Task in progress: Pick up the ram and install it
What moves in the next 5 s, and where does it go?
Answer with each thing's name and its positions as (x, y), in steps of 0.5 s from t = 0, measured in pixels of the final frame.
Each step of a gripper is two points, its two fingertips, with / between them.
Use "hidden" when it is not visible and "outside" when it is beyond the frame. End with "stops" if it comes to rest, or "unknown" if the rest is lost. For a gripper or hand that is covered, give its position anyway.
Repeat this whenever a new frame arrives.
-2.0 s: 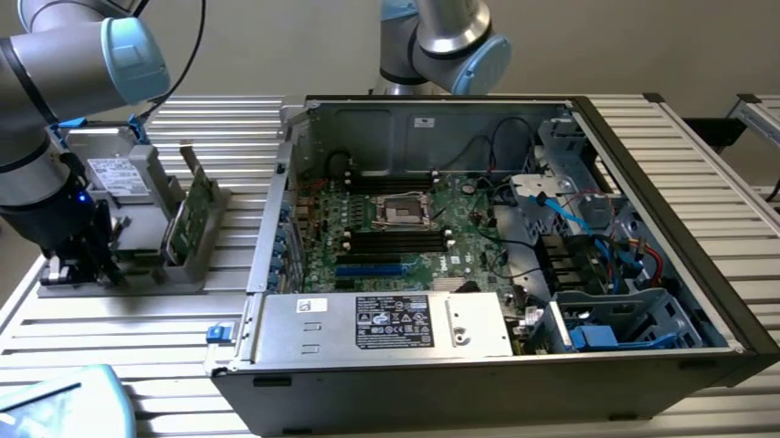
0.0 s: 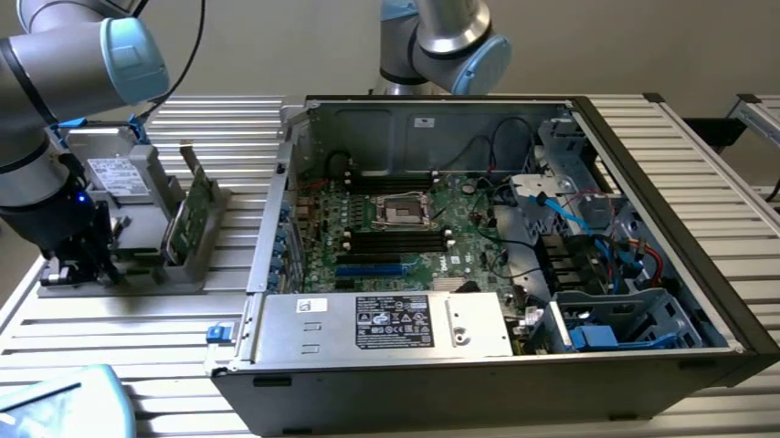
green RAM stick: (102, 276) (97, 273) (92, 269) (87, 263) (81, 255) (78, 245) (86, 238) (91, 230) (94, 222) (102, 213) (113, 204)
gripper: (109, 277)/(108, 280) (107, 275)/(106, 277) (104, 271)/(103, 273) (99, 265)/(98, 268) (94, 257)/(93, 260) (95, 249)/(94, 251) (103, 241)/(101, 243) (107, 232)/(106, 235) (109, 223)/(108, 226) (116, 214)/(115, 217) (126, 204)/(125, 207)

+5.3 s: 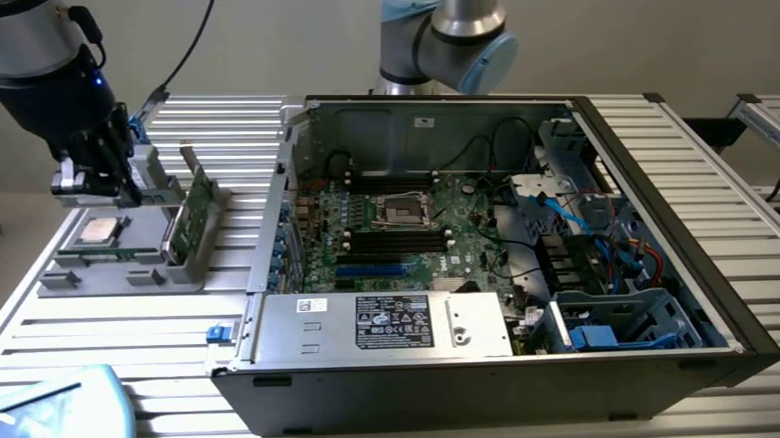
green RAM stick: (119, 198) (133, 187) (146, 176) (160, 164) (174, 157) (187, 150) (202, 141) (224, 136) (245, 131) (267, 126) (289, 124)
gripper: (133, 198)/(132, 201) (148, 188)/(147, 191) (162, 177)/(161, 180) (176, 167)/(175, 170) (190, 158)/(189, 161) (205, 150)/(204, 153) (220, 143)/(220, 146) (240, 138)/(239, 141) (259, 133)/(259, 136) (279, 128)/(279, 131) (301, 125)/(301, 128)

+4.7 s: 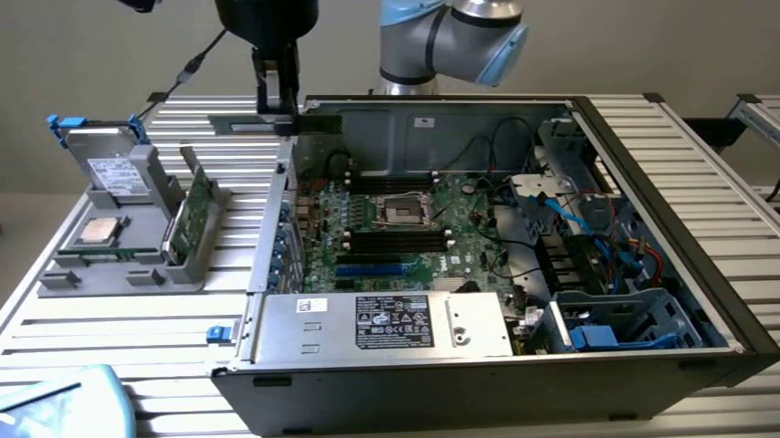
green RAM stick: (275, 124) (298, 123) (320, 123) (343, 122) (363, 122) (375, 125) (386, 127) (391, 131) (395, 135) (398, 139) (401, 144)
gripper: (288, 127)/(288, 130) (309, 124)/(310, 127) (331, 122)/(331, 125) (352, 121)/(352, 124) (373, 123)/(374, 126) (389, 125)/(389, 128) (397, 127)/(397, 130) (402, 130)/(403, 133) (404, 134)/(405, 137) (405, 139)/(406, 142) (410, 143)/(410, 146)

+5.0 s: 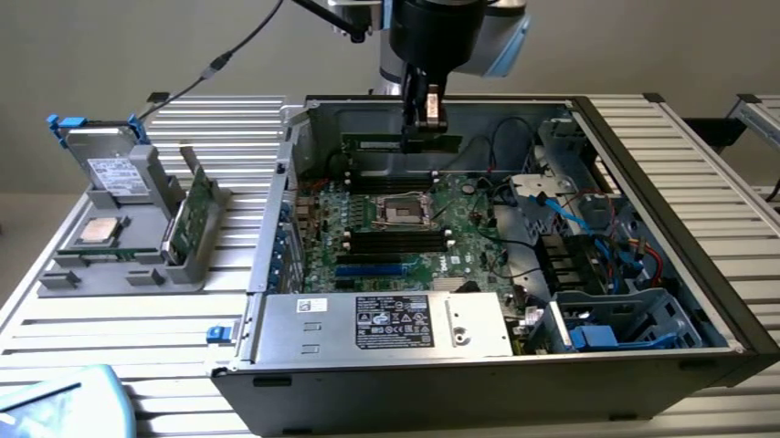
green RAM stick: (401, 144) (404, 149) (409, 152) (414, 155) (416, 155) (417, 155) (417, 155) (416, 156) (414, 158) (412, 161) (410, 165)
gripper: (410, 143)/(410, 146) (414, 147)/(414, 150) (415, 153)/(415, 156) (422, 155)/(422, 157) (424, 155)/(424, 157) (424, 155)/(424, 157) (424, 155)/(424, 157) (424, 156)/(424, 158) (422, 157)/(422, 160) (421, 160)/(422, 163) (419, 164)/(419, 167)

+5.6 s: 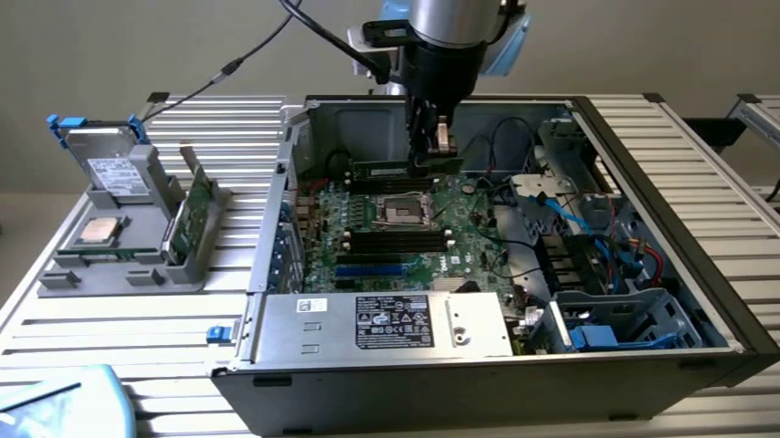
green RAM stick: (407, 169) (405, 175) (404, 180) (402, 186) (402, 192) (401, 196) (401, 200) (401, 205) (401, 209) (401, 214) (401, 219)
gripper: (416, 168)/(417, 171) (412, 173)/(413, 175) (411, 179)/(412, 181) (410, 184)/(411, 187) (409, 190)/(410, 192) (409, 194)/(410, 197) (410, 198)/(410, 200) (410, 202)/(410, 205) (410, 207)/(410, 209) (409, 212)/(410, 214) (409, 217)/(409, 219)

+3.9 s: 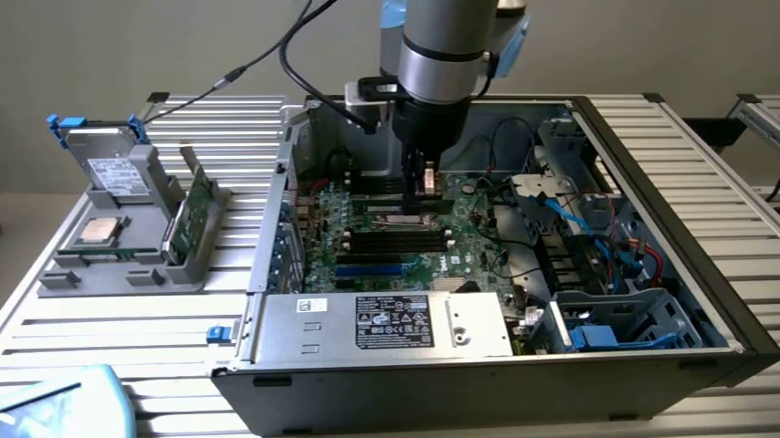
green RAM stick: (401, 208) (401, 213) (401, 218) (400, 222) (400, 225) (399, 228) (399, 231) stops
gripper: (410, 206)/(410, 208) (409, 211)/(410, 213) (409, 216)/(409, 218) (408, 220)/(409, 223) (408, 225)/(408, 227) (408, 229)/(408, 231) stops

